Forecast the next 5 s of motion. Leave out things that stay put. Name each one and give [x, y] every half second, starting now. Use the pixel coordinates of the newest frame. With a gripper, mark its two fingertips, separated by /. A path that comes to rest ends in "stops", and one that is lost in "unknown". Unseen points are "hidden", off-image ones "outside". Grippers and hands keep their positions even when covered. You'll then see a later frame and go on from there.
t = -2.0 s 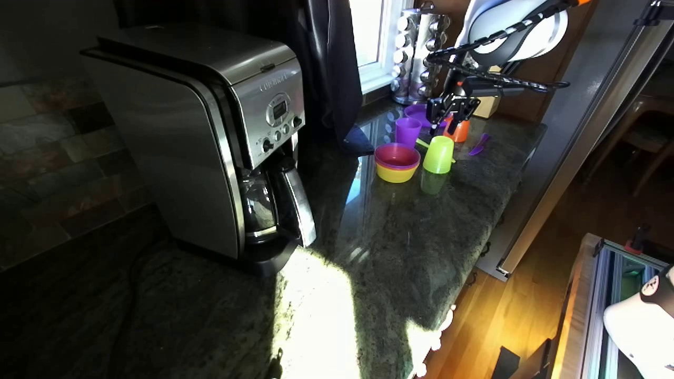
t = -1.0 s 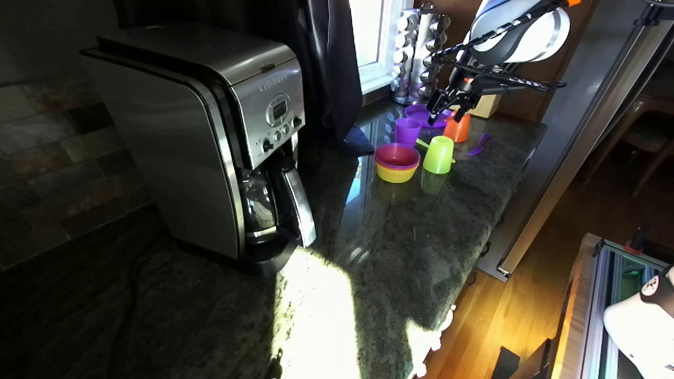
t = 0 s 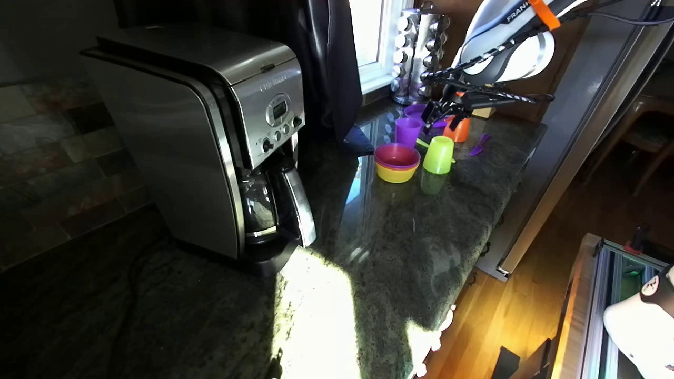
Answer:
green plastic knife: [436, 151] [436, 151] [436, 151] [436, 150] [435, 149] [434, 149] [439, 148] [444, 148] [455, 142] [466, 133] [462, 131]
gripper: [450, 129]/[426, 133] [448, 135]/[425, 139] [446, 138]/[423, 143] [437, 146]/[426, 149] [434, 147]/[429, 148] [433, 147]/[430, 148] [433, 147]/[430, 148] [440, 148]/[437, 149] [455, 143]/[452, 144] [465, 133]/[461, 134] [461, 127]/[458, 128]

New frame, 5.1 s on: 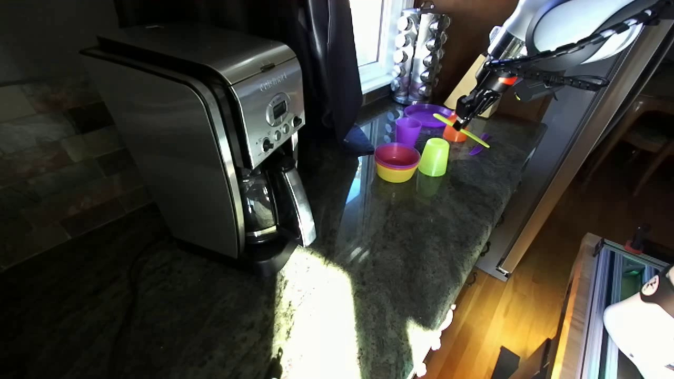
green plastic knife: [461, 131] [454, 128] [450, 131] [446, 136] [442, 140] stops
gripper: [459, 128]/[456, 129] [452, 126]/[449, 127] [448, 132]/[445, 133] [444, 136]/[440, 137] [440, 138]/[437, 139] stops

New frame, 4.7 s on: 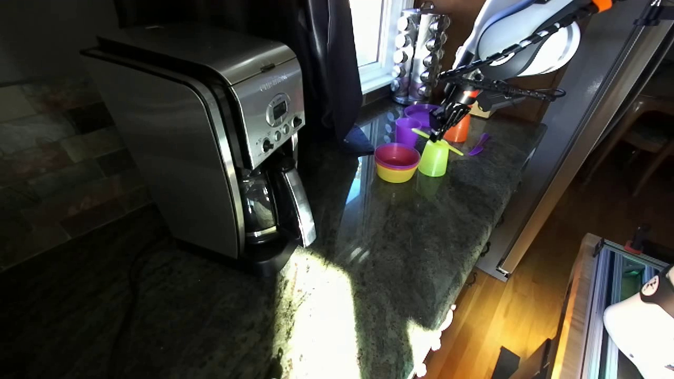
gripper: [436, 139]/[433, 141] [436, 139]/[433, 140] [438, 139]/[435, 140] [437, 138]/[434, 140] [438, 137]/[435, 139] [441, 138]/[438, 139] [443, 138]/[440, 139] [443, 138]/[440, 139] [444, 138]/[439, 140] [447, 138]/[437, 142] [455, 132]/[433, 140]

